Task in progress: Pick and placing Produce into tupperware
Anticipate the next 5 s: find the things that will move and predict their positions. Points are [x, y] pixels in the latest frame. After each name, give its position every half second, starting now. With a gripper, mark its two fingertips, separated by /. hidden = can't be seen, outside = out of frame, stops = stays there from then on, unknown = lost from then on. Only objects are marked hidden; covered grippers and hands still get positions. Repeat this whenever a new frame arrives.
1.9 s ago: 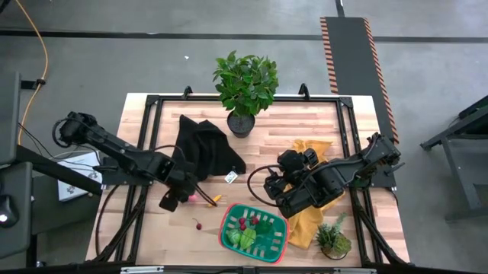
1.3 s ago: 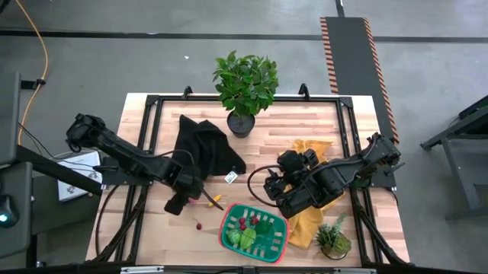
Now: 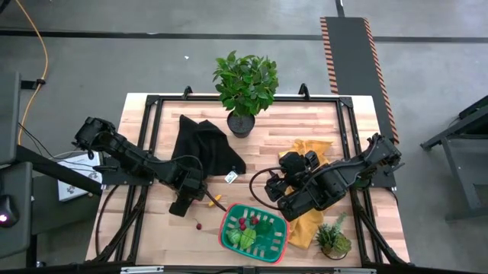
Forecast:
pink radish: hidden hidden hidden hidden hidden hidden hidden hidden [213, 193] [220, 194] [234, 203]
robot's left gripper: [194, 195]/[191, 203] [195, 194]/[191, 202] [194, 194]/[191, 202] [194, 196]/[191, 201] [193, 195]/[191, 201] [196, 195]/[194, 201] [199, 193]/[197, 199] [203, 191]/[200, 197] [214, 189]/[211, 196] [223, 189]/[220, 197] [235, 199]/[233, 206]
robot's right gripper: [269, 171]/[282, 161] [269, 171]/[282, 161] [269, 171]/[282, 161] [269, 171]/[282, 161] [269, 170]/[282, 161] [270, 170]/[283, 160] [271, 172]/[284, 162] [285, 165]/[297, 153] [309, 168]/[317, 157] [298, 196]/[301, 187] [292, 201]/[292, 190]

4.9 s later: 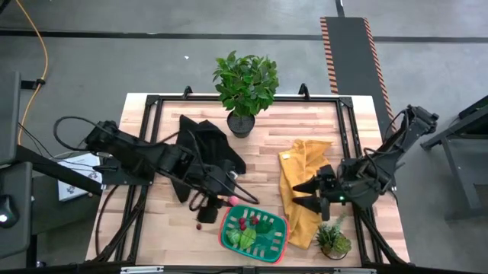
pink radish: [233, 201] [242, 214] [245, 219] [247, 223] [249, 226] hidden hidden hidden [235, 223] stops
robot's left gripper: [235, 198]/[233, 206] [241, 212]/[240, 219] [248, 220]/[247, 227] [248, 221]/[247, 228] [248, 224]/[247, 230] [248, 224]/[246, 232] [246, 226]/[244, 234] [247, 211]/[247, 211] [225, 177]/[225, 177] [191, 157]/[191, 157] [178, 199]/[178, 199]
robot's right gripper: [292, 199]/[292, 189] [295, 198]/[295, 187] [299, 194]/[298, 183] [299, 193]/[299, 182] [299, 193]/[299, 182] [299, 193]/[299, 182] [299, 193]/[299, 182] [299, 193]/[299, 182] [298, 191]/[298, 180] [297, 186]/[298, 176] [297, 185]/[298, 175]

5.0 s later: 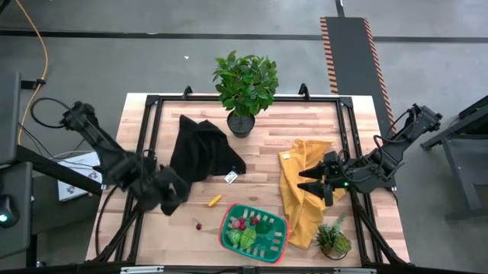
robot's left gripper: [178, 199]/[178, 199] [172, 216]/[172, 216] [182, 228]/[182, 228] [189, 237]/[189, 237] [188, 235]/[188, 235] [190, 234]/[190, 234] [191, 231]/[191, 231] [194, 234]/[194, 234] [193, 231]/[194, 234] [192, 227]/[195, 234] [193, 226]/[197, 232]

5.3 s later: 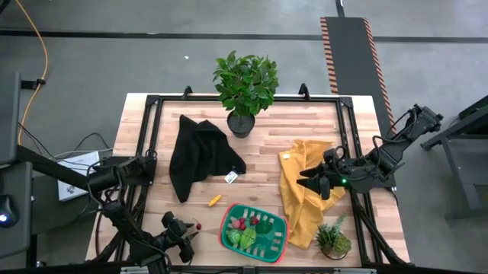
dark red cherry: [198, 226] [198, 226] [198, 226] [198, 226] [198, 226] [197, 227] [196, 221] [189, 212] [185, 201] [195, 184] [212, 176]
robot's left gripper: [195, 224]/[199, 231] [199, 223]/[203, 229] [199, 223]/[203, 230] [199, 223]/[203, 230] [200, 225]/[201, 228] [199, 225]/[201, 228] [197, 219]/[198, 222] [191, 211]/[192, 214] [184, 200]/[185, 204] [197, 183]/[197, 187] [213, 174]/[213, 177]

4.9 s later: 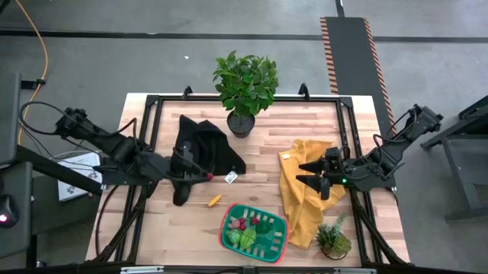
dark red cherry: [210, 176] [220, 177] [232, 186] [241, 209] hidden hidden hidden hidden hidden hidden hidden
robot's left gripper: [211, 175]/[211, 179] [222, 176]/[221, 180] [231, 186]/[230, 190] [240, 209]/[239, 212] [244, 219]/[243, 222] [245, 223]/[244, 226] [247, 225]/[246, 228] [247, 224]/[246, 227] stops

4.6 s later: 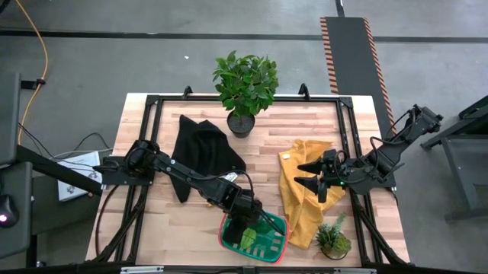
robot's left gripper: [248, 221]/[246, 229] [248, 221]/[245, 229] [248, 198]/[246, 207] [237, 172]/[238, 182] [216, 155]/[218, 165] [184, 141]/[187, 149] [187, 168]/[191, 174] [189, 183]/[193, 189] [193, 199]/[196, 204] [199, 211]/[202, 217] [193, 212]/[198, 217]
robot's right gripper: [294, 179]/[297, 168] [294, 179]/[297, 168] [294, 180]/[297, 169] [294, 180]/[297, 169] [294, 181]/[297, 171] [294, 181]/[297, 171] [291, 173]/[295, 164] [288, 164]/[293, 157] [288, 162]/[293, 156] [288, 165]/[292, 159] [288, 172]/[291, 165]

